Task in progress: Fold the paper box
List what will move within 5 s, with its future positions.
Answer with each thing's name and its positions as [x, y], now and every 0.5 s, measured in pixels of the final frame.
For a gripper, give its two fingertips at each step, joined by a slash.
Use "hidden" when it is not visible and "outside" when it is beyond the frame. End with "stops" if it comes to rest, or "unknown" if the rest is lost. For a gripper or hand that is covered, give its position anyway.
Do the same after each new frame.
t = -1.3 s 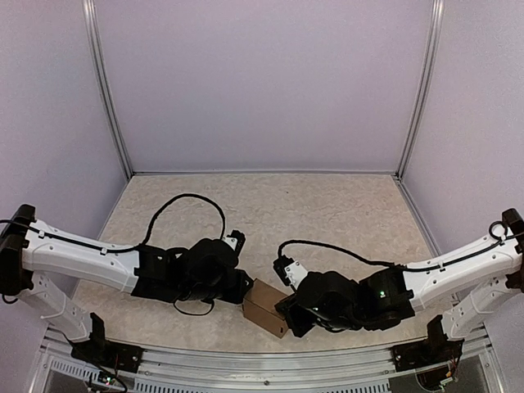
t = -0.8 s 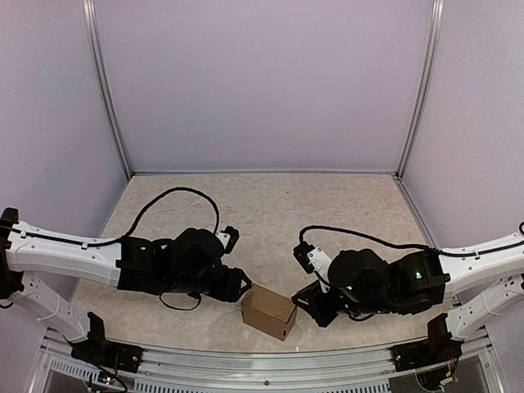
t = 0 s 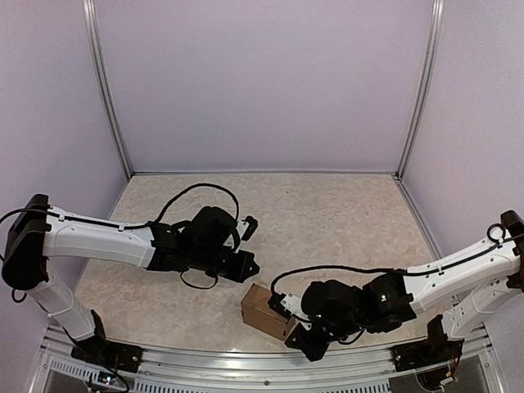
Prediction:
brown cardboard box: [269, 312] [269, 310] [273, 299] [270, 295] [266, 293] [268, 294] [266, 291] [269, 290] [276, 291] [283, 291] [283, 291]
robot's left gripper: [257, 270]/[258, 270] [254, 280]/[254, 280] [250, 288]/[251, 288] [255, 295]/[255, 295] [247, 288]/[247, 288] [250, 277]/[250, 278] [256, 284]/[256, 284] [254, 280]/[254, 280] [262, 279]/[262, 279] [270, 279]/[270, 279] [261, 270]/[261, 270]
robot's right gripper: [287, 345]/[287, 345] [282, 330]/[282, 330] [290, 304]/[290, 304] [286, 300]/[286, 300] [281, 292]/[281, 292] [289, 301]/[289, 301] [275, 304]/[275, 304] [271, 299]/[271, 299] [287, 287]/[287, 287] [311, 288]/[311, 288] [320, 281]/[320, 281]

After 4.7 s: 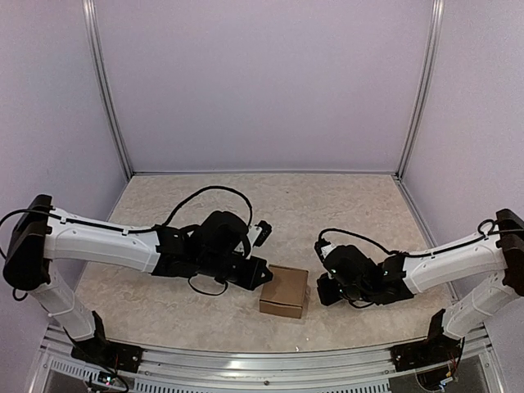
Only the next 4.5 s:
brown cardboard box: [283, 291] [283, 291] [272, 288] [262, 279] [260, 273] stops
robot's left gripper: [271, 277]/[271, 277] [251, 265]/[251, 265] [252, 279]/[252, 279] [243, 269]/[243, 269] [229, 263]/[238, 262] [198, 234]/[225, 236] [156, 191]/[192, 190] [113, 177]/[147, 176] [118, 194]/[152, 198] [113, 193]/[146, 196]
robot's right gripper: [319, 282]/[319, 282] [316, 288]/[316, 288] [296, 288]/[296, 288] [283, 279]/[283, 279] [281, 266]/[285, 265] [294, 246]/[325, 235] [323, 215]/[359, 205] [388, 189]/[421, 190] [373, 204]/[408, 200] [367, 202]/[402, 198]

